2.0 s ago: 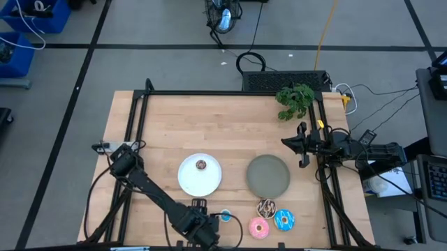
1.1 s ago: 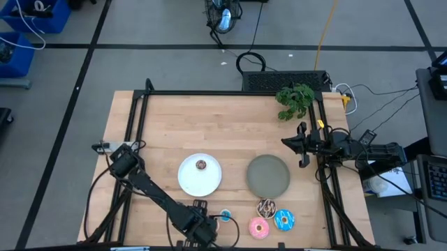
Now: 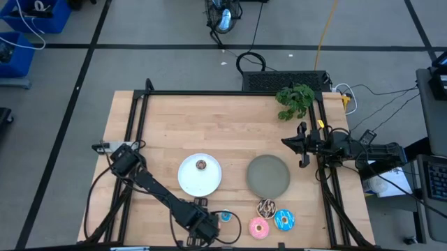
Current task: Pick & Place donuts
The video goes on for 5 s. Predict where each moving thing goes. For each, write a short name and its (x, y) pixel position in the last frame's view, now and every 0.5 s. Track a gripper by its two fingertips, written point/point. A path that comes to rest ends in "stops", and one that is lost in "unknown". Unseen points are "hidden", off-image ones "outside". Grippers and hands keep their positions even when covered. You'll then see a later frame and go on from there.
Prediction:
robot's left gripper: (204, 220)/(203, 231) (205, 218)/(203, 229) (209, 211)/(207, 222) (208, 211)/(206, 222) (202, 196)/(201, 207) (212, 178)/(211, 187) (213, 175)/(211, 185) (196, 167)/(196, 178) (189, 171)/(191, 180) (194, 174)/(196, 183) (194, 174)/(196, 183)

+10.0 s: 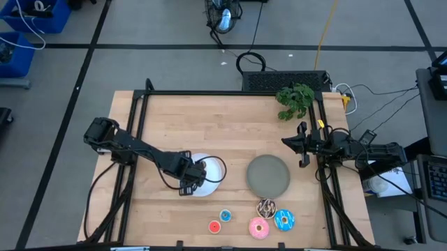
robot's left gripper: (191, 170)/(192, 179) (191, 171)/(191, 180) (190, 171)/(191, 181) (190, 167)/(191, 181) (207, 172)/(208, 186) (210, 199)/(210, 200) (214, 199)/(214, 200) (214, 198)/(214, 199) (215, 213)/(215, 213) (213, 220)/(213, 220) (217, 222)/(217, 222)

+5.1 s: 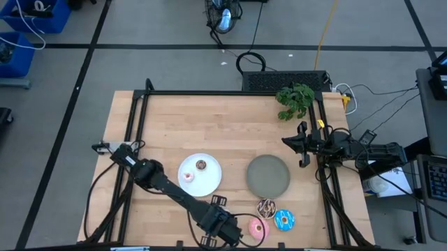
robot's left gripper: (217, 221)/(217, 222) (221, 221)/(217, 230) (218, 221)/(213, 237) (217, 220)/(213, 237) (216, 221)/(213, 236) (214, 223)/(212, 231) (213, 210)/(212, 216) (208, 190)/(207, 195) (212, 175)/(211, 181) (214, 174)/(213, 179) (201, 180)/(201, 185)

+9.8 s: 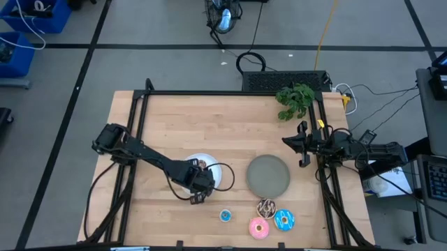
robot's left gripper: (201, 181)/(202, 186) (201, 179)/(202, 191) (212, 176)/(213, 191) (229, 198)/(228, 202) (236, 205)/(236, 206) (233, 205)/(233, 205) (233, 205)/(233, 206) (234, 209)/(234, 210) (235, 213)/(235, 215) (237, 220)/(235, 225) (234, 210)/(228, 226)

